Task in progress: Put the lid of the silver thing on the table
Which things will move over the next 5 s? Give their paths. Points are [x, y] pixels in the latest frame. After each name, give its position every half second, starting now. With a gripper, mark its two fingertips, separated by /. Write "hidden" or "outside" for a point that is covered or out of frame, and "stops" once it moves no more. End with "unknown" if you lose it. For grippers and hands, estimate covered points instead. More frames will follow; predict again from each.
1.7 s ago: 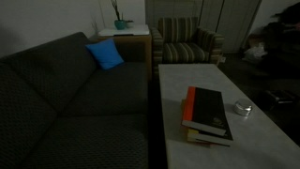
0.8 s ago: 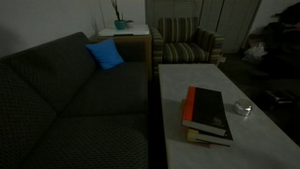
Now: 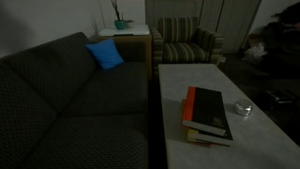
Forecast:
gripper: outside outside outside outside [290, 25]/[291, 20] [286, 27]/[285, 22] [273, 62]/[265, 60] [271, 73]/[267, 70] [266, 73]/[259, 72] [260, 83]/[249, 84] [263, 91]/[249, 92]

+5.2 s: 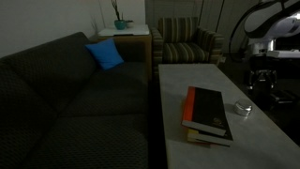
gripper: [267, 94]/[252, 95] [265, 93]/[250, 94] [259, 97]/[242, 97] [264, 104]/[245, 103] [268, 103]/[249, 102] [261, 97]/[243, 96] [255, 96]/[238, 94] [255, 100]/[238, 98] [255, 104]/[239, 102] stops

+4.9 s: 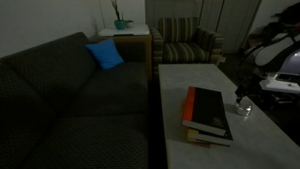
gripper: [255, 104]/[238, 102] [253, 99]/[237, 98] [250, 93]/[235, 92] [256, 101]/[241, 101] [255, 99]/[240, 100] [258, 105]/[242, 107] [264, 109]/[247, 113] [257, 106]/[245, 110] [253, 105]/[242, 109] [252, 100]/[240, 104] [248, 99]/[236, 102]

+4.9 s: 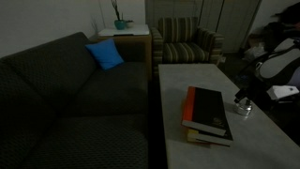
silver lid: [244, 104] [244, 104] [244, 104] [244, 104] [244, 104] [247, 106] [250, 109] [250, 109] [249, 106] [250, 104] [249, 106]
small silver container: [243, 108] [243, 108] [243, 108] [243, 108] [244, 108] [246, 110] [249, 113] [249, 113] [247, 112] stops
gripper: [248, 99]/[236, 102] [251, 101]/[239, 104] [252, 101]/[240, 104] [250, 101]/[239, 104] [248, 101]/[240, 104] [249, 103]/[241, 105] [254, 105]/[246, 109] [254, 105]/[246, 108] [252, 102]/[242, 105] [256, 99]/[246, 102] [247, 105]/[239, 109]

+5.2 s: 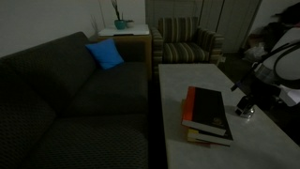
silver lid: [247, 108] [247, 110] [241, 126] [239, 131] [238, 129] [241, 125] [247, 122] [242, 124] stops
small silver container: [245, 111] [245, 113] [240, 130] [238, 133] [238, 131] [241, 128] [246, 124] [242, 125] stops
gripper: [245, 109]/[238, 113] [245, 111]/[238, 115] [242, 127]/[235, 131] [242, 134]/[232, 135] [243, 133]/[231, 130] [246, 129]/[232, 125] [253, 128]/[238, 123] [246, 128]/[232, 124] [249, 127]/[229, 123] [245, 126]/[227, 122] [250, 127]/[231, 125]

